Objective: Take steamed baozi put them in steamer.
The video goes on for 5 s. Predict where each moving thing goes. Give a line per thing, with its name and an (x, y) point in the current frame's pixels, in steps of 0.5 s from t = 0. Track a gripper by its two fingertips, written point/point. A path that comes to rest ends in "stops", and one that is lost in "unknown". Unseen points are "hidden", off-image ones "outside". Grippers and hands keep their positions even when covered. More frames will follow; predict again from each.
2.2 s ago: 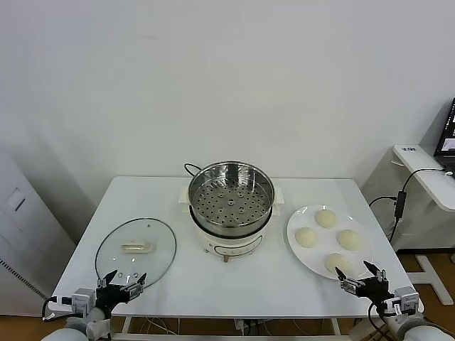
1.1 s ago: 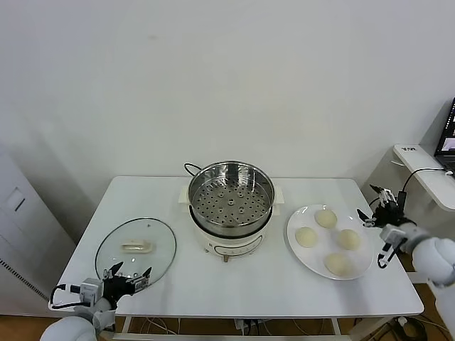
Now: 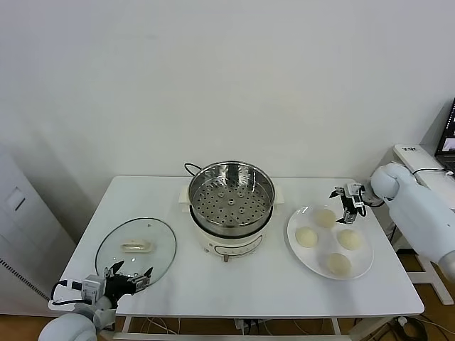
white baozi: (326, 218) (325, 218) (325, 218) (324, 212) (314, 184) (278, 160) (253, 172) (236, 182) stops
robot's right gripper: (332, 199)/(337, 222) (331, 206)/(337, 228) (325, 210)/(329, 227) (326, 209)/(328, 218) (313, 175)/(317, 185) (264, 154)/(272, 162) (238, 170)/(248, 175) (230, 183)/(240, 186) (226, 184)/(245, 189) (233, 168)/(256, 177) (270, 170)/(292, 188)

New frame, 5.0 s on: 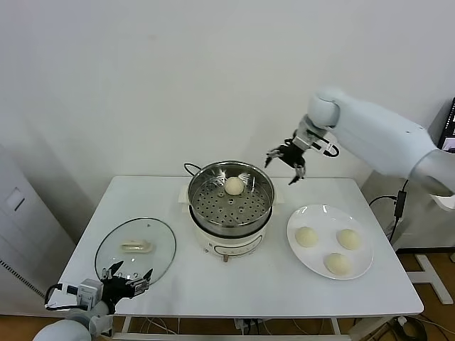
white baozi: (306, 237) (306, 237) (306, 237) (306, 237) (306, 235) (304, 213) (279, 191) (240, 178) (216, 191) (213, 195) (210, 200)
robot's right gripper: (270, 170)/(292, 188) (299, 191)/(313, 213) (303, 215)/(313, 237) (304, 226)/(313, 247) (304, 233)/(309, 245) (304, 210)/(309, 222) (284, 177)/(288, 190) (239, 175)/(240, 188) (218, 188)/(217, 201) (212, 195)/(210, 208) (217, 185)/(214, 207)

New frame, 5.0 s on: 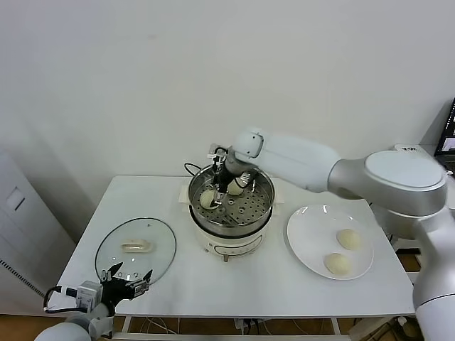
white baozi: (338, 264) (338, 264) (338, 264) (338, 264) (338, 264) (337, 264) (320, 229) (299, 186) (251, 187) (235, 206) (232, 215)
robot's right gripper: (217, 185)/(214, 207) (266, 175)/(266, 198) (324, 201)/(329, 225) (338, 231)/(346, 255) (336, 248)/(346, 272) (336, 258)/(341, 273) (334, 240)/(339, 252) (303, 179)/(309, 191) (242, 181)/(254, 191) (228, 208)/(242, 211) (225, 219)/(239, 219)

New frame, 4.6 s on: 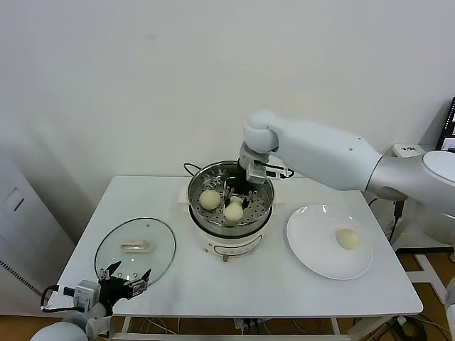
white baozi: (234, 210) (231, 216) stops
white baozi: (348, 239) (348, 239) (348, 239) (348, 239) (348, 239) (348, 239) (348, 239) (348, 238) (348, 237) (336, 211) (306, 186)
robot's right gripper: (227, 210)/(242, 213) (224, 220)/(240, 220) (222, 210)/(248, 211) (260, 178)/(286, 188) (321, 181)/(340, 203) (346, 204)/(359, 227) (346, 218)/(357, 241) (345, 228)/(355, 249) (346, 233)/(352, 245) (338, 208)/(343, 221) (309, 181)/(311, 194)

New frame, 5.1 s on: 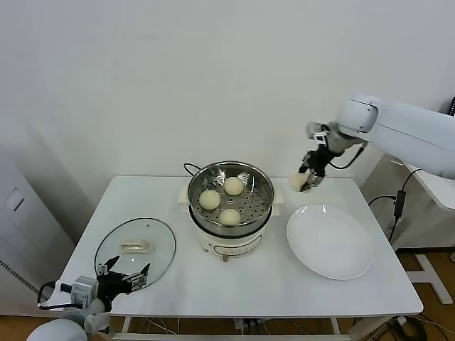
white baozi: (299, 182) (267, 181) (252, 193) (251, 201) stops
robot's left gripper: (118, 261)/(147, 267) (120, 260)/(148, 267) (119, 260)/(148, 267) (118, 260)/(147, 267) (116, 261)/(145, 267) (114, 254)/(143, 259) (109, 249)/(138, 256) (103, 241)/(129, 256) (115, 236)/(127, 255) (129, 238)/(132, 254) (131, 235)/(133, 251)
robot's right gripper: (302, 178)/(304, 192) (269, 176)/(269, 189) (255, 189)/(255, 202) (254, 195)/(254, 210) (254, 183)/(251, 205) (269, 155)/(257, 173) (303, 151)/(282, 162) (356, 189)/(331, 191) (367, 208)/(341, 208) (367, 216)/(341, 215) (366, 218)/(340, 218)

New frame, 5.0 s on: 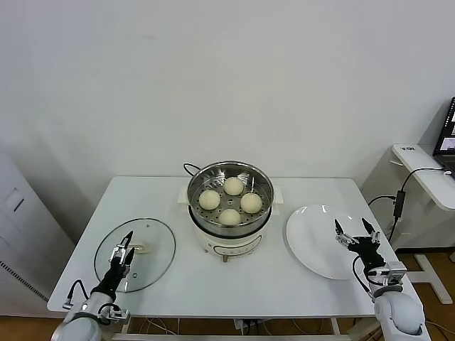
glass lid with cream handle: (136, 255) (132, 251) (129, 247) (128, 238) (137, 207) (158, 187) (197, 185) (223, 188) (227, 189) (228, 191) (229, 193)
robot's left gripper: (131, 235)/(133, 251) (131, 228)/(133, 244) (132, 231)/(133, 239) (123, 221)/(123, 222) (117, 184)/(118, 185) (153, 162)/(153, 164) (195, 160)/(195, 162) (220, 162)/(220, 164) (224, 163)/(224, 165) (226, 167)/(226, 169) (226, 170)/(226, 171)

